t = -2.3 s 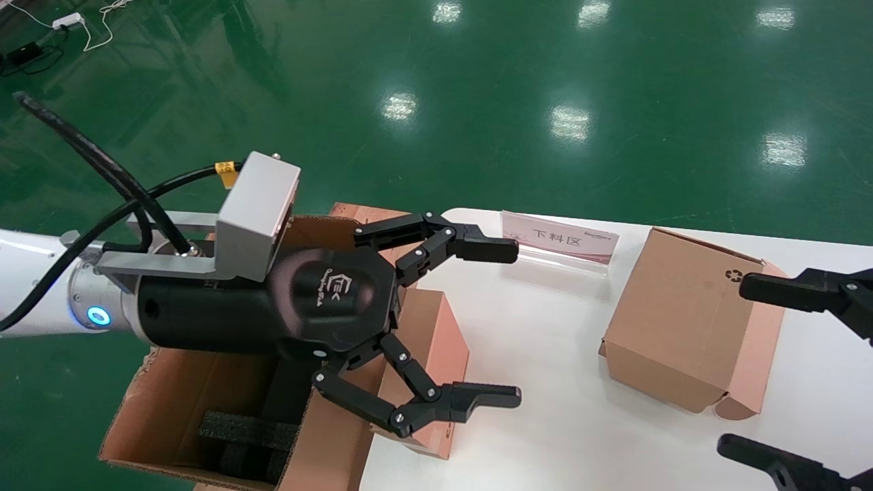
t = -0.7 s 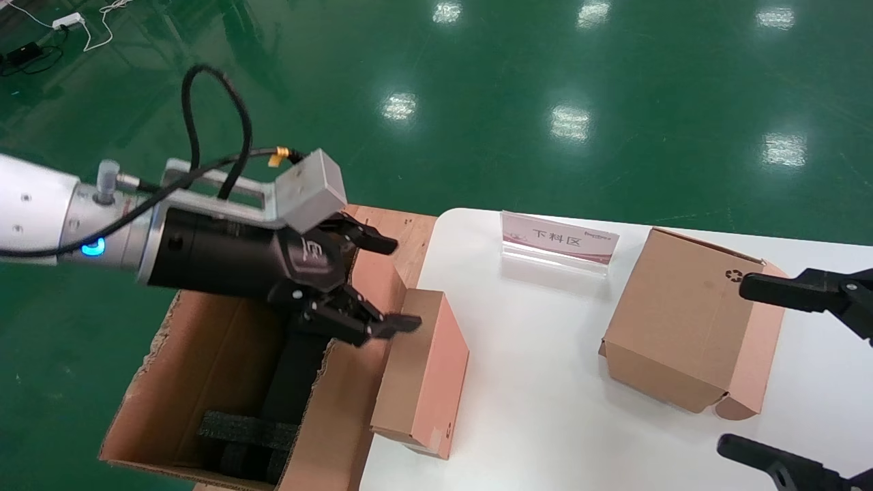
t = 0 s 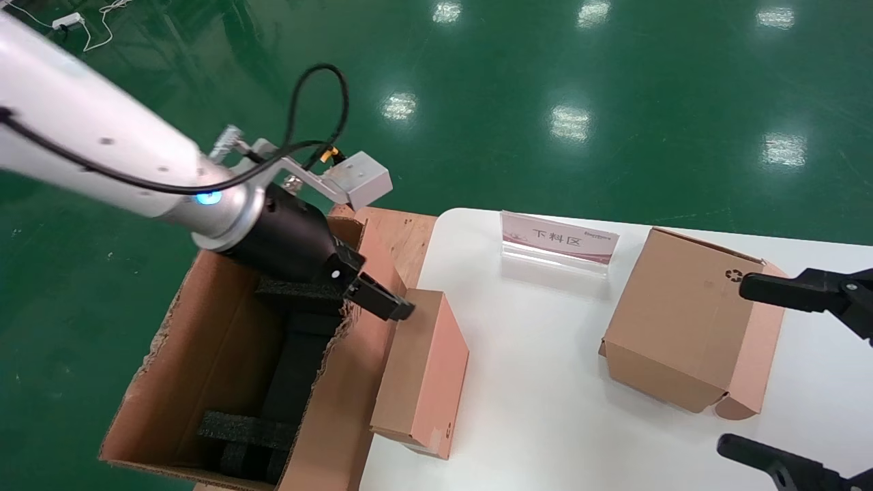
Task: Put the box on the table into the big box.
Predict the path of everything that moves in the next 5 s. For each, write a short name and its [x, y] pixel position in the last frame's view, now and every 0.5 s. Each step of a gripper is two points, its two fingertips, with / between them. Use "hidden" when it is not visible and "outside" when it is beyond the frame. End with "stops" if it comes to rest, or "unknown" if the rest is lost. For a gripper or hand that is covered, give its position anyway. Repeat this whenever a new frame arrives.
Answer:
robot's left gripper: [403, 312]/[371, 270] [385, 286]/[345, 249] [426, 299]/[381, 266] [466, 330]/[419, 298] [456, 322]/[411, 288] [455, 318]/[409, 283] [450, 344]/[406, 307] [445, 373]/[402, 334] [443, 385]/[400, 345] [442, 386]/[401, 346] [439, 383]/[406, 351]
robot's right gripper: [831, 474]/[839, 316] [831, 474]/[839, 316] [831, 474]/[839, 316] [831, 474]/[839, 316] [831, 474]/[839, 316] [831, 474]/[839, 316] [831, 474]/[839, 316] [831, 474]/[839, 316] [831, 473]/[839, 316] [814, 451]/[823, 325] [795, 412]/[801, 346]

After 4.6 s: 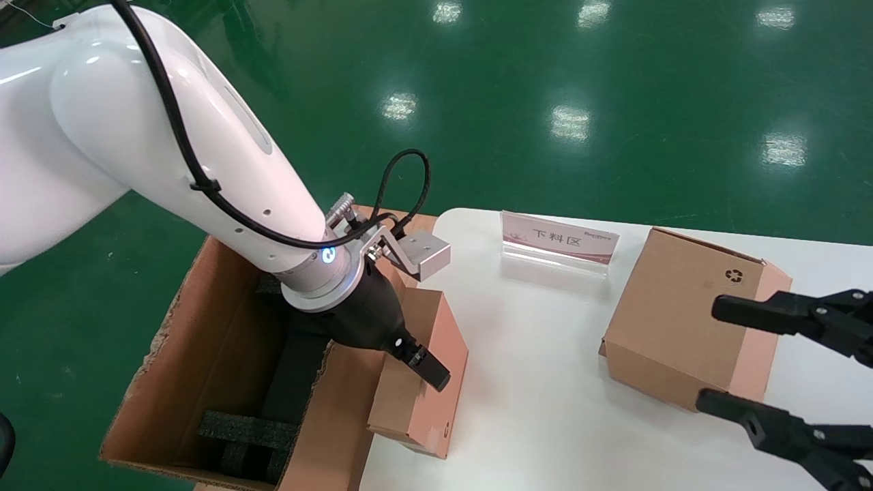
small closed cardboard box: [417, 372] [416, 379] [427, 317] [427, 120] [298, 101] [213, 152] [127, 310] [87, 344] [130, 334] [190, 322] [219, 324]
robot's left gripper: [442, 386]/[402, 347] [438, 382]/[408, 353] [441, 333]/[420, 314] [409, 98]/[389, 88] [261, 40]/[239, 32] [191, 141]/[170, 135] [145, 294]/[122, 287] [80, 333]/[53, 325] [142, 298]/[121, 291] [197, 306]/[180, 299] [223, 311]/[207, 305]
robot's right gripper: [810, 443]/[818, 328] [793, 406]/[799, 350] [790, 382]/[791, 370] [790, 379]/[791, 372] [790, 385]/[792, 367] [796, 415]/[803, 344] [818, 456]/[827, 323] [831, 473]/[839, 316] stops

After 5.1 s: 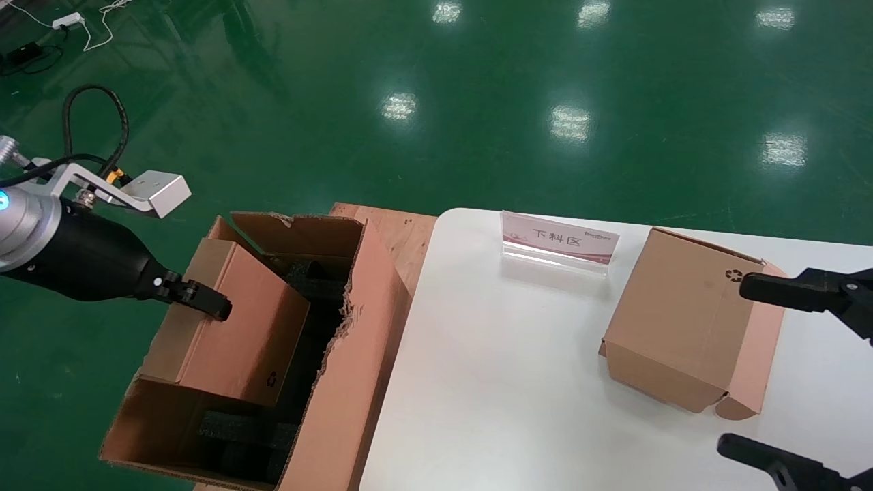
small closed cardboard box: [224, 325] [220, 327] [209, 333] [196, 338] [190, 343] [190, 346] [191, 349] [193, 351] [197, 354] stops
robot's left gripper: [225, 312]/[208, 306] [223, 317]/[207, 312] [214, 321]/[198, 316] [203, 327]/[186, 321] [195, 337]/[178, 330] [189, 343]/[173, 337] [192, 343]/[177, 337] [194, 347]/[180, 341] [196, 354]/[183, 349] stops

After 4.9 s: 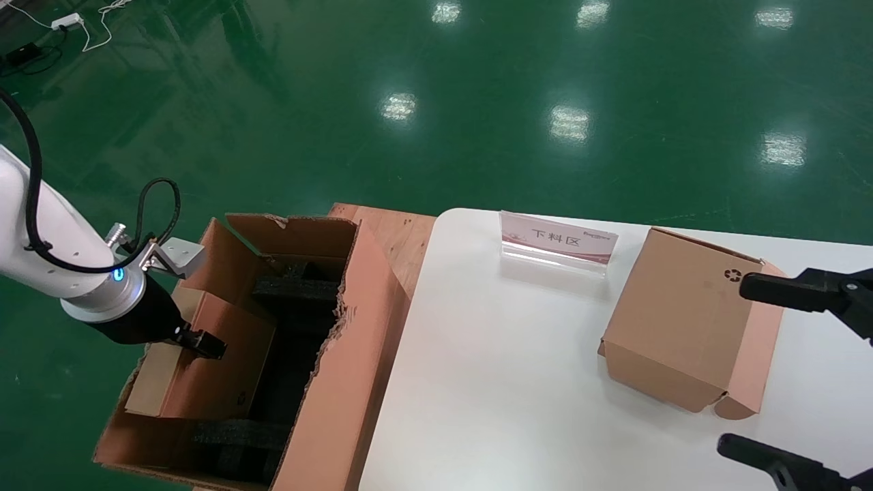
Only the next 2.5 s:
small closed cardboard box: [201, 355] [209, 357] [266, 378] stops
robot's left gripper: [200, 355]/[186, 350] [201, 357]/[183, 350] [210, 357]/[177, 345] [255, 341]/[214, 318] [311, 320]/[282, 282] [327, 313]/[304, 267]

